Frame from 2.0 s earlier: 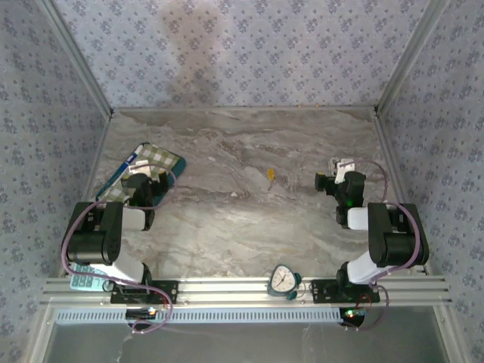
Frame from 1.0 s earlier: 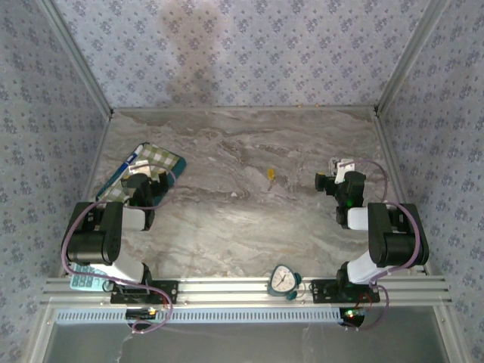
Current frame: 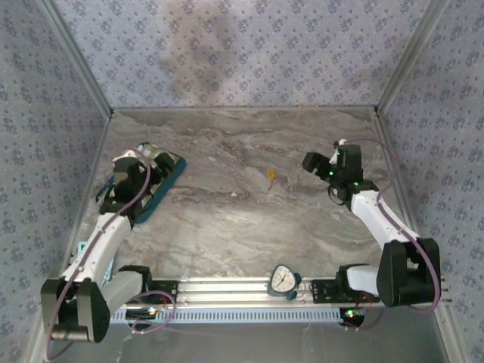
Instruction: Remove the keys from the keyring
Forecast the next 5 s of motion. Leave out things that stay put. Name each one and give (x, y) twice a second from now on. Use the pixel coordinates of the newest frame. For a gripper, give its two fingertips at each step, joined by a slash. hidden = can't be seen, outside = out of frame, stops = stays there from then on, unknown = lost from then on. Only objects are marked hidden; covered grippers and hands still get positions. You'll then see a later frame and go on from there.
key on a ring with a yellow tag: (271, 178) (271, 178) (271, 178) (271, 181) (269, 183) (265, 177) (258, 167) (252, 166) (247, 171) stops
robot's left gripper: (149, 173)/(167, 158) (187, 189)/(199, 184) (189, 194)/(201, 188) (188, 197)/(200, 191) (187, 197)/(199, 191) (186, 198)/(198, 192) (185, 198)/(198, 192) (194, 156)/(208, 155) (222, 164)/(232, 172) (239, 167)/(248, 178) (240, 170)/(245, 177)
robot's right gripper: (308, 158)/(326, 167) (285, 170)/(295, 173) (275, 175)/(282, 177) (271, 173)/(275, 174) (269, 175)/(272, 176) (267, 178)/(269, 178) (266, 173)/(266, 173) (254, 151)/(254, 151) (249, 159)/(249, 159) (243, 164)/(243, 164) (242, 161)/(243, 161)

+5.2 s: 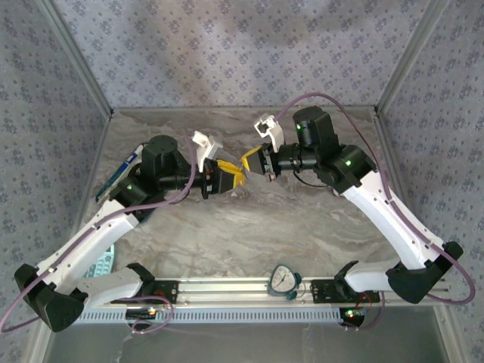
key on a ring with a yellow tag: (243, 170) (242, 168) (241, 169) (241, 171) (240, 174) (238, 176) (237, 179) (239, 184) (234, 178) (234, 171) (242, 170)
robot's left gripper: (240, 172)/(242, 176) (235, 170)/(244, 181) (240, 172)/(244, 179) (239, 178)/(241, 180) (237, 181)/(238, 182) (233, 180)/(233, 180) (233, 183)/(233, 184) (238, 187)/(238, 188) (231, 184)/(231, 185) (230, 178)/(231, 179) (238, 175)/(239, 175)
robot's right gripper: (243, 161)/(243, 161) (242, 161)/(242, 161) (241, 162)/(241, 162) (242, 161)/(243, 161) (242, 161)/(243, 161) (243, 164)/(243, 164) (242, 166)/(243, 166) (237, 169)/(237, 169) (240, 170)/(243, 167) (259, 173)/(272, 164) (262, 175)/(270, 161)

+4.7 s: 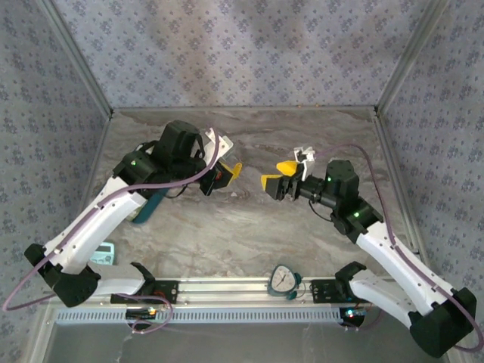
key on a ring with a yellow tag: (237, 169) (246, 171) (252, 173) (252, 173) (247, 168) (247, 167) (248, 168) (253, 166) (253, 163) (251, 162) (249, 160)
robot's left gripper: (233, 176)/(233, 176) (242, 177)/(242, 178) (248, 178)/(248, 178) (245, 177)/(245, 178) (242, 173)/(242, 173) (240, 169)/(240, 170) (243, 171)/(243, 172) (247, 169)/(247, 170) (248, 166)/(248, 166) (244, 164)/(244, 164) (241, 162)/(242, 162)
robot's right gripper: (262, 177)/(277, 166) (258, 179)/(262, 163) (253, 190)/(249, 172) (261, 187)/(259, 176) (256, 201)/(254, 189) (264, 185)/(267, 169) (262, 178)/(263, 162) (255, 185)/(253, 167) (248, 178)/(247, 166) stops

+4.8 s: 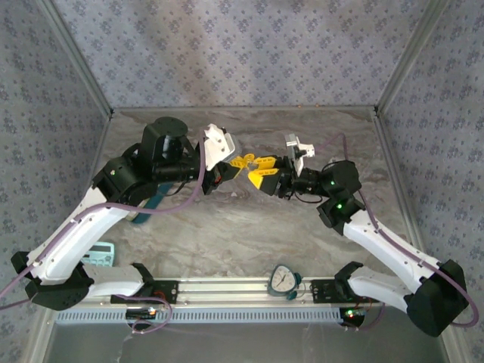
key on a ring with a yellow tag: (250, 161) (247, 158) (245, 156) (243, 153) (237, 142) (237, 138) (235, 152) (234, 166) (237, 177) (240, 188) (245, 191)
robot's left gripper: (243, 163)/(243, 163) (239, 157)/(239, 158) (239, 159)/(239, 160) (239, 158)/(239, 158) (235, 149)/(235, 149) (235, 146)/(236, 146) (232, 146)/(232, 147) (228, 166)/(228, 167) (212, 183)/(224, 192) (224, 184)/(231, 192) (232, 187)/(238, 196)
robot's right gripper: (249, 175)/(249, 168) (248, 181)/(247, 174) (245, 173)/(244, 166) (242, 166)/(242, 160) (238, 153)/(237, 151) (238, 148)/(238, 147) (239, 148)/(239, 148) (243, 163)/(244, 163) (249, 182)/(250, 182) (251, 184)/(251, 183) (251, 188)/(251, 187)

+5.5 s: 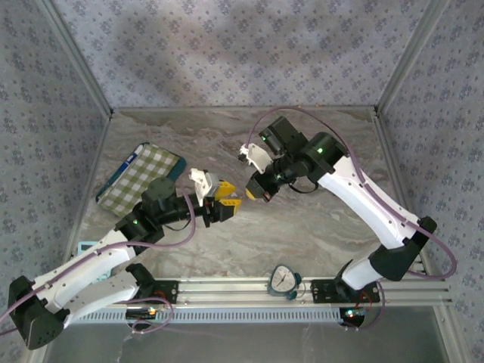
robot's left gripper: (236, 190)/(241, 201) (230, 181)/(235, 191) (239, 181)/(240, 189) (243, 188)/(243, 189) (244, 187)/(244, 188) (242, 183)/(243, 183) (241, 182)/(241, 182) (237, 178)/(237, 182) (235, 190)/(238, 199) (232, 191)/(237, 203) (239, 195)/(243, 206)

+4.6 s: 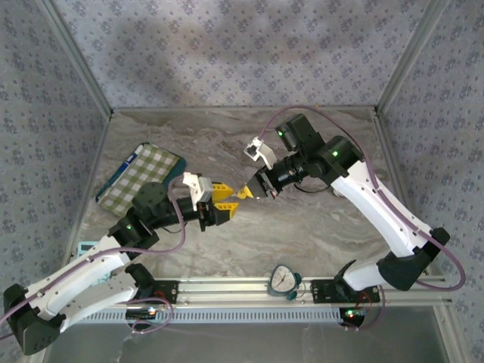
key on a ring with a yellow tag: (240, 194) (241, 194) (243, 195) (243, 193) (239, 191) (241, 190) (243, 193) (248, 181) (245, 182) (243, 185) (243, 189)
robot's left gripper: (234, 192)/(238, 204) (239, 194)/(243, 206) (241, 192)/(243, 199) (242, 193)/(242, 194) (238, 186)/(242, 196) (242, 187)/(245, 193) (243, 188)/(243, 189) (234, 185)/(239, 194) (234, 185)/(240, 197) (241, 182)/(244, 190) (243, 185)/(243, 185)
robot's right gripper: (246, 191)/(246, 191) (245, 192)/(245, 192) (244, 192)/(244, 192) (244, 190)/(244, 190) (246, 188)/(246, 188) (245, 189)/(245, 189) (247, 186)/(247, 186) (247, 181)/(247, 181) (247, 183)/(247, 183) stops

